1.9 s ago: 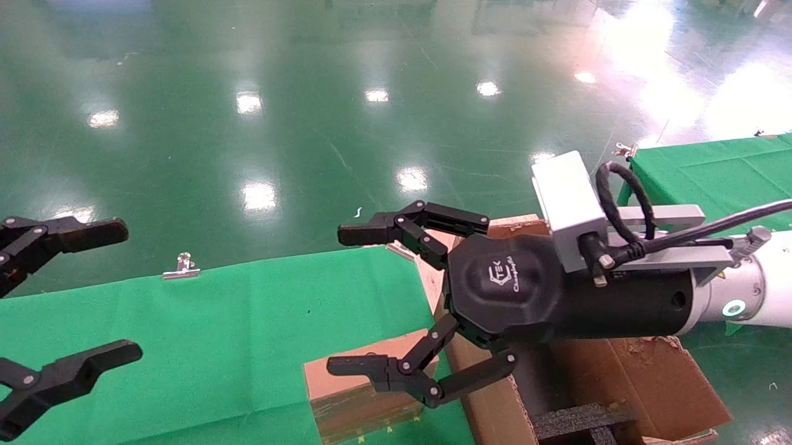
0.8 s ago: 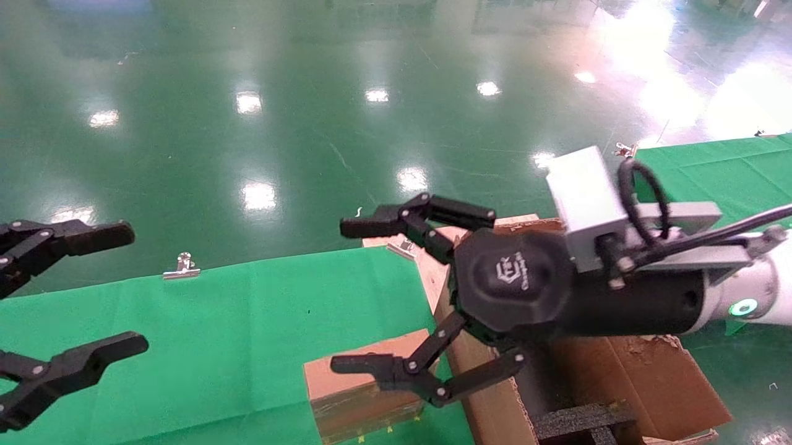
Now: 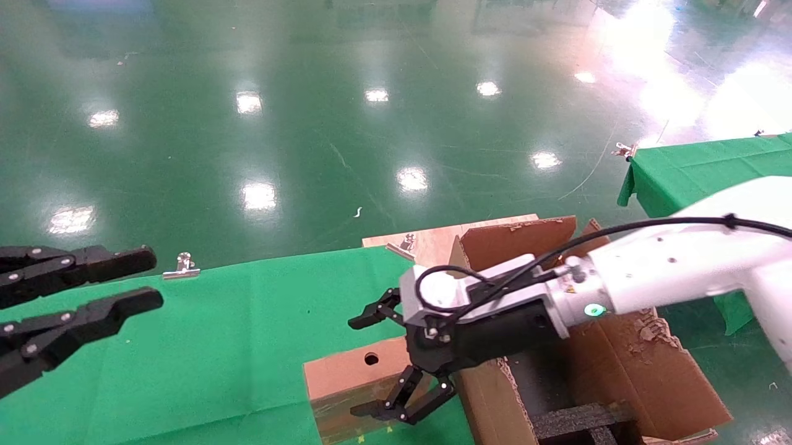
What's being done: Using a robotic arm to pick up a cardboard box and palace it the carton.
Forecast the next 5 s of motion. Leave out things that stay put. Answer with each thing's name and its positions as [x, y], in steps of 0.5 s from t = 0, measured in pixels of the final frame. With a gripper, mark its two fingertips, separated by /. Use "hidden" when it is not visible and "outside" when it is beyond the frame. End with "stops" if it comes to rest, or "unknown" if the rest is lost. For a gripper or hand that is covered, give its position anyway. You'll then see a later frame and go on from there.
small cardboard box with hole: [370, 387] [370, 387] [370, 387] [370, 387] [369, 384] [367, 381] [374, 297] [429, 234] [544, 236] [620, 280] [630, 300]
robot's left gripper: [90, 307]/[82, 261] [92, 288]/[90, 276] [91, 285]/[90, 280] [91, 286]/[90, 278] [91, 301]/[85, 266] [81, 328]/[68, 248] [70, 346]/[54, 239] stops
robot's right gripper: [359, 396]/[356, 327] [375, 388]/[364, 327] [391, 388]/[374, 332] [393, 385]/[376, 331] [389, 382]/[375, 337] [382, 370]/[375, 347] [387, 291]/[385, 276] [439, 212]/[438, 197] [562, 207]/[564, 194] [651, 274]/[655, 262] [654, 284]/[658, 274]

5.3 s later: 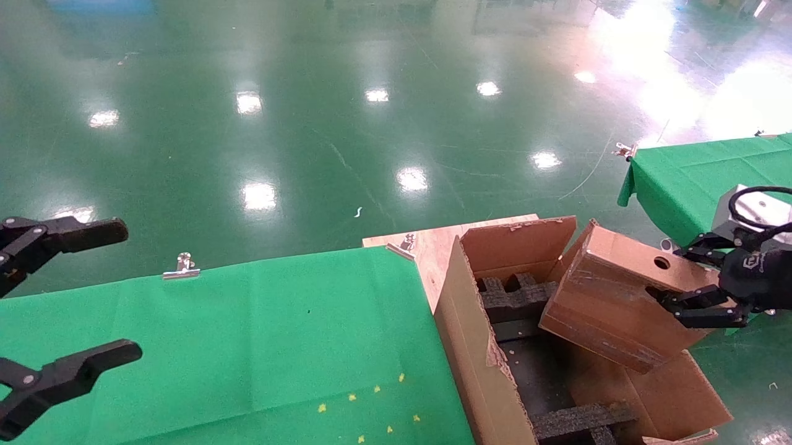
small cardboard box with hole: [629, 299] [641, 311] [626, 327] [628, 326] [625, 323] [614, 324] [604, 331] [600, 339] [597, 346] [595, 354] [594, 359]
robot's right gripper: [653, 288]/[657, 278] [653, 295]/[661, 289] [632, 309]/[641, 307] [636, 302]/[644, 300] [631, 302]/[639, 300] [619, 308]/[627, 306] [605, 315]/[613, 313] [604, 329]/[611, 327] [597, 336]/[605, 335] [591, 350]/[599, 348] [590, 360]/[597, 358]

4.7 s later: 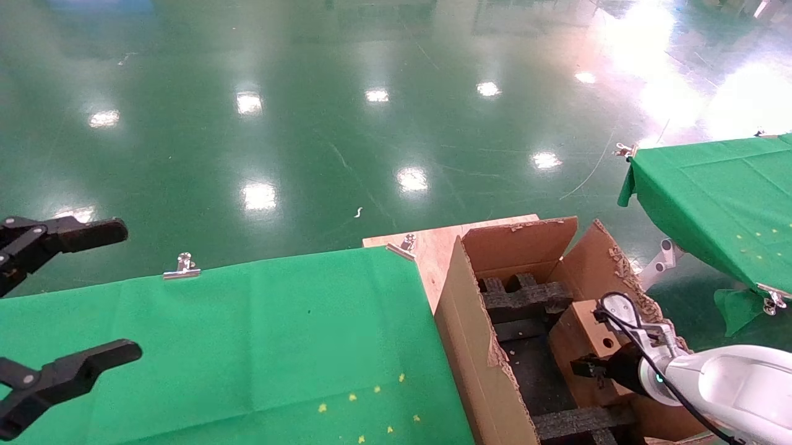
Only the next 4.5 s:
small cardboard box with hole: [594, 357] [594, 360] [590, 354] [582, 357] [575, 361] stops
robot's right gripper: [590, 356]/[597, 354] [590, 360]/[597, 359] [590, 356]/[601, 353] [583, 338]/[609, 332] [543, 253]/[581, 243] [518, 190]/[560, 179] [506, 209]/[547, 197] [462, 255]/[497, 237] [403, 293]/[431, 261] [352, 323]/[368, 258]

